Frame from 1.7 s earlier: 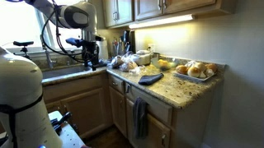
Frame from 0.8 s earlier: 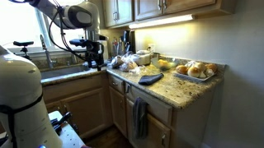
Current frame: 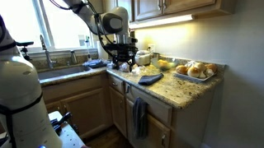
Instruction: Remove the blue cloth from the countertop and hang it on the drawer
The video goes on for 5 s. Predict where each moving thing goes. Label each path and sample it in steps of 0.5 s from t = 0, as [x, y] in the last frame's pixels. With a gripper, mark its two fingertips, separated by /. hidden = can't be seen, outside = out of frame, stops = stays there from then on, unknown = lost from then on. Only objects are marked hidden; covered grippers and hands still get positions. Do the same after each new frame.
gripper: [130, 71]/[119, 70] [133, 72]/[121, 71] [136, 72]/[124, 71] [146, 71]/[134, 71] [152, 71]/[141, 71] [152, 72]/[141, 71] [158, 73]/[147, 72] [162, 75]/[151, 74] [162, 78]/[151, 77] [160, 79]/[152, 78] [157, 78]/[154, 77]

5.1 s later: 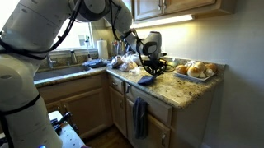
blue cloth: [148, 79] [143, 80] [137, 79] [137, 80] [130, 83] [124, 86] [122, 87] [121, 87] [112, 90] [108, 96] [108, 102]
gripper: [156, 77]/[154, 77] [149, 76]/[148, 76] [144, 75]/[142, 75] [143, 76]/[142, 76] [136, 76]/[135, 76] [128, 78]/[127, 78] [128, 78]/[126, 78] [126, 78]/[125, 78] [117, 81]/[115, 81] [112, 87]/[110, 87] [113, 91]/[112, 92]

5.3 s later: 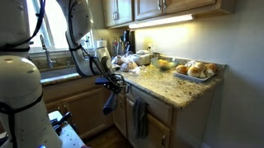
blue cloth: [111, 103] [113, 106] [115, 107] [115, 108] [117, 109] [118, 109] [119, 110] [120, 108] [118, 107] [116, 106] [127, 107]
gripper: [116, 93]/[115, 93] [118, 97]/[117, 97] [120, 96]/[119, 96] [119, 100]/[118, 100] [121, 100]/[120, 100] [123, 98]/[122, 98] [123, 101]/[122, 101] [124, 99]/[123, 100] [121, 99]/[119, 99] [120, 98]/[119, 98] [123, 98]/[117, 99]

